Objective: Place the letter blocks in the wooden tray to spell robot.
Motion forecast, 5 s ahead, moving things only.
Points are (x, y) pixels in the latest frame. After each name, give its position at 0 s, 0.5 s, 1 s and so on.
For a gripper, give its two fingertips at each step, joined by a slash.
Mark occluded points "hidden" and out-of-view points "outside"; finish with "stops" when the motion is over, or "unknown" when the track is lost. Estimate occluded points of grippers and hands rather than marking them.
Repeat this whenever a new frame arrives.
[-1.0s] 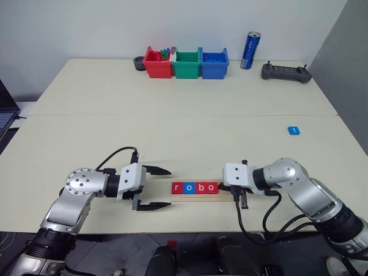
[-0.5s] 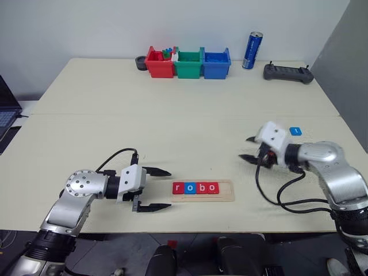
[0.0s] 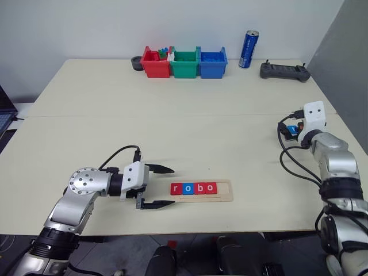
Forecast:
blue letter t block: (293, 130) (292, 130) (286, 139) (256, 175) (250, 183) (249, 184) (243, 184) (234, 183) (225, 187) (224, 189) (223, 190)
right gripper: (298, 122)/(281, 125) (299, 128)/(284, 130) (291, 139)/(280, 140) (261, 175)/(250, 176) (258, 167)/(238, 168) (252, 167)/(241, 187) (242, 173)/(238, 194) (232, 176)/(231, 190) (223, 181)/(222, 193) (221, 182)/(221, 196) (220, 174)/(220, 197)

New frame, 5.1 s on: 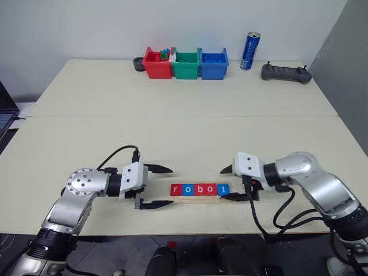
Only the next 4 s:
left gripper: (173, 171)/(174, 201) (172, 172)/(172, 202) (172, 171)/(172, 201) (173, 170)/(173, 200) (173, 170)/(174, 200) (174, 169)/(175, 199) (173, 171)/(174, 200) (170, 170)/(172, 200) (162, 164)/(166, 193)
right gripper: (220, 172)/(220, 197) (226, 185)/(226, 193) (229, 189)/(229, 191) (232, 188)/(232, 190) (225, 191)/(225, 193) (224, 195)/(224, 197) (217, 193)/(217, 195) (217, 183)/(216, 192) (227, 157)/(228, 190)

